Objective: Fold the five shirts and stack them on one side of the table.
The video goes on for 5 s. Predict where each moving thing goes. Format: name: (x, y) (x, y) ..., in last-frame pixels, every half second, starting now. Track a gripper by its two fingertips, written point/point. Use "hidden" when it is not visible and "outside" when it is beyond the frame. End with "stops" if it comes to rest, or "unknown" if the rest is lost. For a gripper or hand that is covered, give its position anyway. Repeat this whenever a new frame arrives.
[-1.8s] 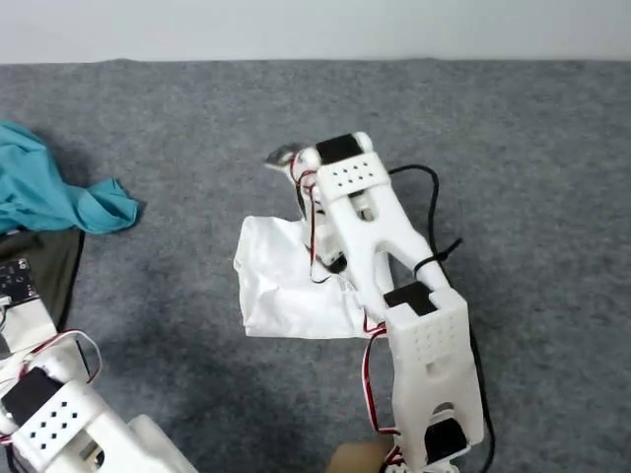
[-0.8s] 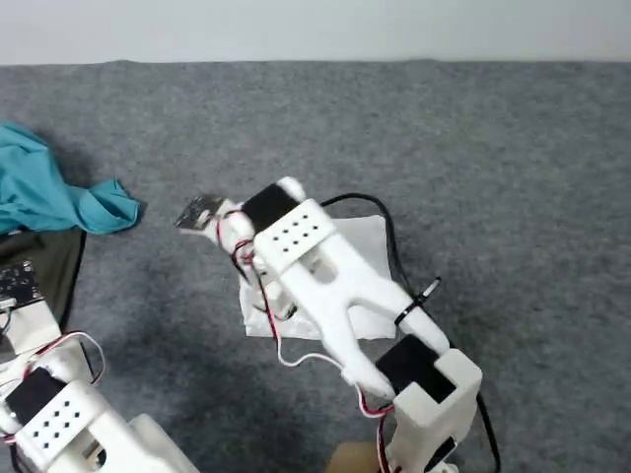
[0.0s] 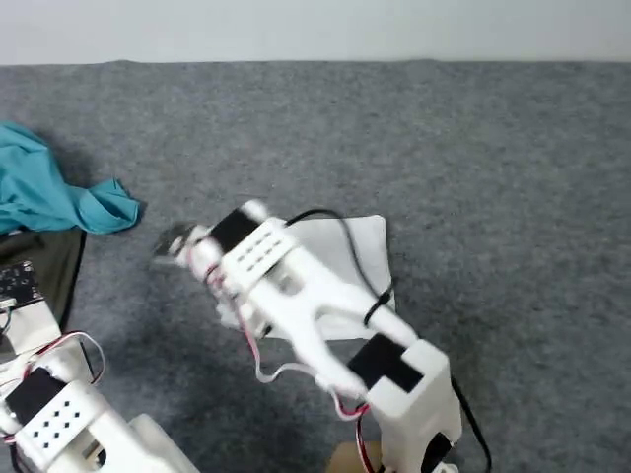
left gripper: (57, 362)/(67, 359) (57, 362)/(67, 359) (57, 362)/(67, 359) (57, 362)/(67, 359) (54, 356)/(64, 353) (121, 295)/(131, 295) (196, 241)/(206, 243) (235, 219)/(244, 222) (246, 229)/(254, 232) (249, 213)/(257, 216) (260, 216)/(268, 220)
right gripper: (253, 327)/(259, 320) (253, 301)/(259, 294) (279, 305)/(286, 298) (247, 329)/(253, 322) (289, 262)/(295, 255) (359, 234)/(366, 228) (370, 229)/(377, 223) (369, 234)/(376, 228) (372, 240)/(380, 235) (380, 235)/(388, 230) (389, 224)/(397, 218)

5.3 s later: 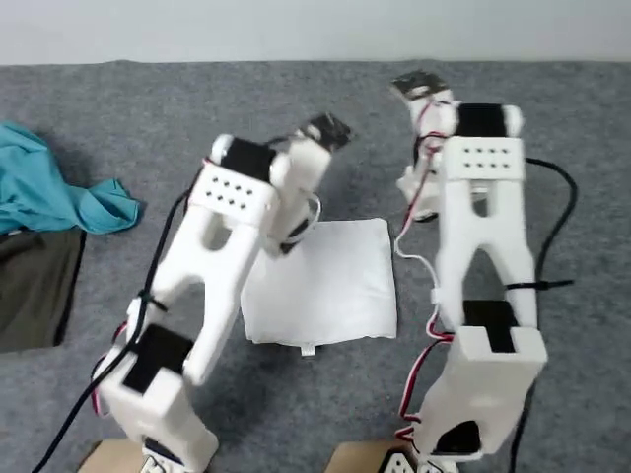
left gripper: (273, 242)/(281, 247) (255, 306)/(262, 312) (244, 315)/(250, 321) (264, 308)/(271, 315) (253, 323)/(260, 329) (250, 315)/(257, 321) (253, 310)/(260, 317) (255, 328)/(261, 335) (250, 314)/(256, 321) (185, 286)/(193, 292) (104, 291)/(113, 292)
right gripper: (409, 215)/(417, 210) (438, 238)/(447, 236) (438, 238)/(447, 236) (438, 238)/(447, 236) (438, 238)/(447, 236) (438, 238)/(447, 236) (438, 238)/(447, 236) (433, 250)/(442, 247) (427, 267)/(436, 264) (426, 267)/(435, 264) (393, 268)/(402, 265)

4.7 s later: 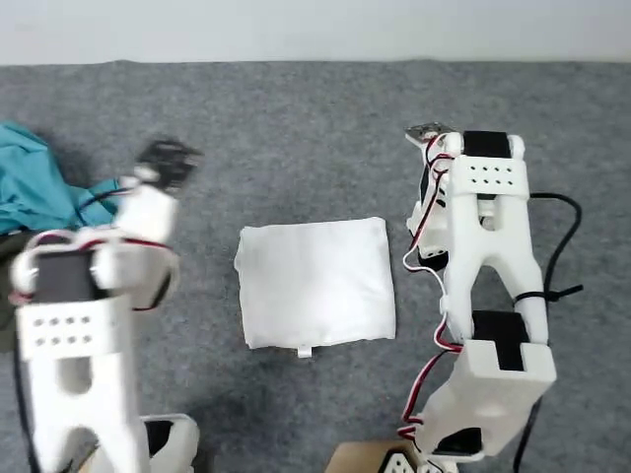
folded white shirt: (315, 283) (315, 283) (316, 283) (317, 283) (317, 282) (315, 276) (329, 254) (329, 237) (321, 234) stops
left gripper: (145, 277)/(155, 281) (76, 301)/(86, 300) (76, 302)/(86, 301) (77, 303)/(87, 302) (77, 303)/(87, 302) (76, 301)/(86, 300) (76, 301)/(86, 300) (79, 304)/(89, 303) stops
right gripper: (425, 267)/(434, 264) (372, 268)/(381, 265) (363, 272)/(372, 269) (355, 277)/(364, 273) (356, 285)/(365, 280) (365, 269)/(374, 263) (375, 229)/(382, 223) (362, 197)/(368, 190) (351, 182)/(356, 175) (350, 187)/(358, 180) (352, 227)/(360, 222)

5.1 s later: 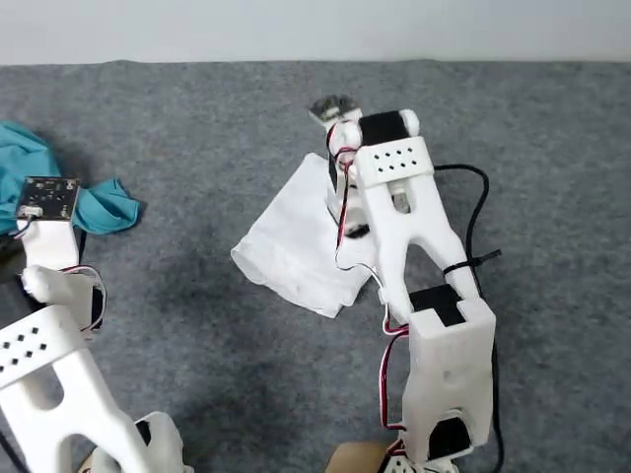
right gripper: (352, 235)/(361, 231) (331, 277)/(339, 272) (310, 287)/(317, 281) (307, 283)/(315, 277) (335, 292)/(343, 287) (350, 282)/(359, 278) (362, 266)/(371, 264) (373, 250)/(383, 249) (384, 260)/(394, 261) (380, 275)/(391, 278) (376, 271)/(391, 275)

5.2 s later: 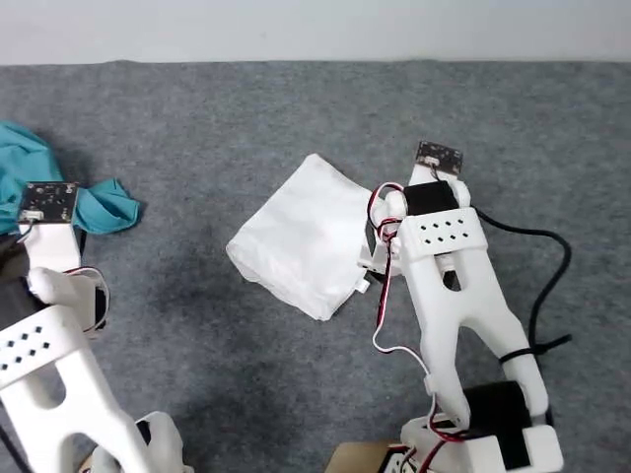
folded white shirt: (317, 236) (317, 236) (317, 236) (317, 236) (317, 236) (317, 236) (316, 234) (314, 230) (326, 229) (399, 234) (496, 257)
right gripper: (375, 273)/(392, 277) (369, 282)/(404, 288) (367, 280)/(410, 288) (363, 275)/(411, 287) (354, 263)/(397, 281) (334, 246)/(377, 264) (326, 237)/(362, 252) (330, 236)/(352, 244) (347, 234)/(358, 238) (420, 234)/(430, 238) (519, 257)/(528, 263)

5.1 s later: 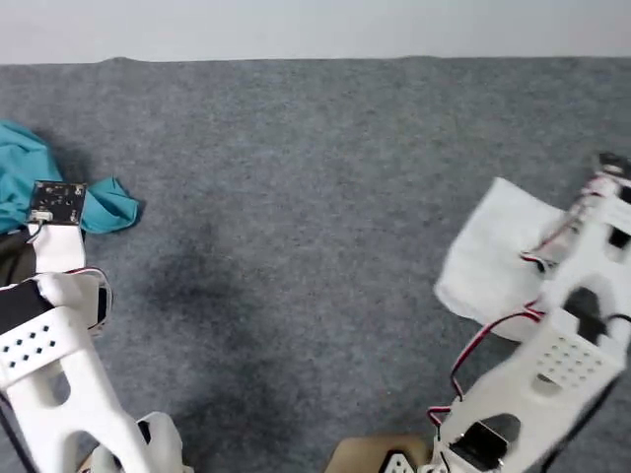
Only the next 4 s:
folded white shirt: (517, 262) (571, 266) (591, 265) (611, 264) (609, 265) stops
right gripper: (540, 263)/(548, 270) (595, 273)/(601, 281) (606, 275)/(613, 283) (618, 277)/(625, 285) (608, 279)/(624, 293) (597, 280)/(622, 300) (592, 281)/(623, 305) (608, 276)/(629, 302) (609, 278)/(629, 304)

